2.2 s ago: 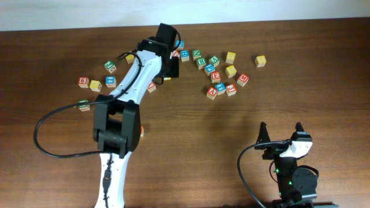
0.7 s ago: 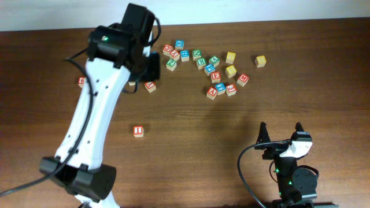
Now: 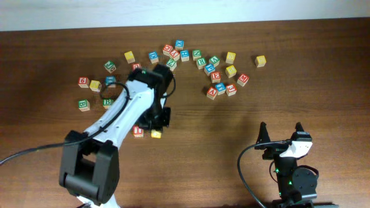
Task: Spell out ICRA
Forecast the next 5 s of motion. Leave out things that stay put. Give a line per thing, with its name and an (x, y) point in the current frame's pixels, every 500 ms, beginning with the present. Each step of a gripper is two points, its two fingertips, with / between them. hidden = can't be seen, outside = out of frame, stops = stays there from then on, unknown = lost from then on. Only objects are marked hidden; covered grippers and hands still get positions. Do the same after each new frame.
robot's left gripper: (154, 130)/(158, 131) (153, 130)/(159, 130) (150, 129)/(161, 130) (150, 129)/(161, 129) (153, 132)/(156, 132) (153, 133)/(159, 134) (161, 135)/(167, 136) (167, 138)/(167, 138) (166, 135)/(166, 135) (165, 138)/(165, 138) (171, 145)/(171, 145)

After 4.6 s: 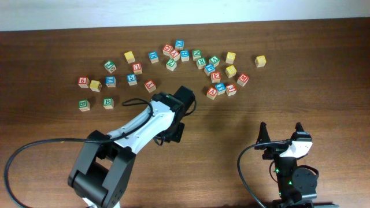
robot's left gripper: (165, 138)/(165, 138) (173, 150)/(173, 150) (172, 141)/(172, 141) (162, 135)/(162, 135) (163, 132)/(163, 132) (163, 127)/(163, 127) (163, 128)/(163, 128) (163, 129)/(163, 129) (168, 137)/(168, 137) (176, 137)/(176, 137) (160, 126)/(160, 126)

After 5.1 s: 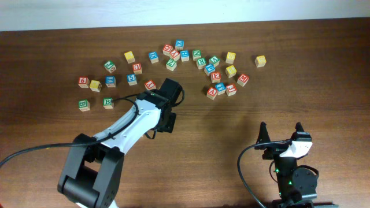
yellow letter block with blue side: hidden hidden hidden hidden hidden hidden hidden (160, 127) hidden (160, 128) (163, 136)
robot's left gripper: (159, 125)/(159, 125) (161, 127)/(161, 127) (162, 127)/(162, 127) (160, 125)/(160, 125) (160, 125)/(160, 125) (164, 133)/(164, 133) (173, 132)/(173, 132) (163, 117)/(163, 117) (153, 124)/(164, 125) (157, 119)/(163, 119) (158, 127)/(165, 127)

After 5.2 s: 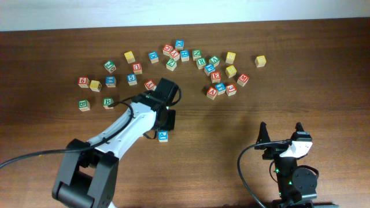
robot's left gripper: (157, 123)/(167, 123) (151, 131)/(165, 133) (156, 136)/(156, 136) (156, 137)/(156, 137) (158, 137)/(158, 137) (154, 139)/(154, 139) (150, 144)/(150, 144) (164, 137)/(164, 137) (164, 139)/(164, 139) (161, 138)/(161, 138) (153, 146)/(153, 146)

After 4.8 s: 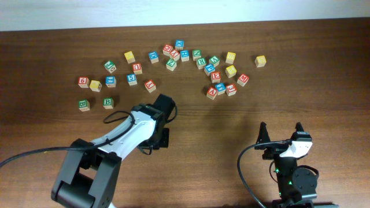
robot's left gripper: (154, 146)/(154, 146) (154, 141)/(154, 141) (159, 139)/(159, 139) (159, 140)/(159, 140) (154, 142)/(154, 142) (146, 151)/(149, 151) (153, 145)/(161, 145) (151, 136)/(161, 136) (151, 128)/(166, 130) (157, 134)/(169, 141) (159, 141)/(166, 144)

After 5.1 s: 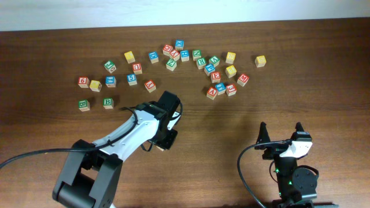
yellow letter block with blue side: (161, 145) hidden (160, 132) hidden hidden hidden (153, 130) (153, 130) (153, 130) (153, 130) hidden
robot's left gripper: (159, 141)/(166, 144) (160, 134)/(166, 136) (150, 120)/(160, 121) (154, 127)/(167, 129) (154, 132)/(160, 132) (146, 131)/(159, 131) (153, 116)/(163, 116) (167, 125)/(167, 125) (158, 127)/(158, 127) (157, 126)/(157, 126) (155, 129)/(155, 129)

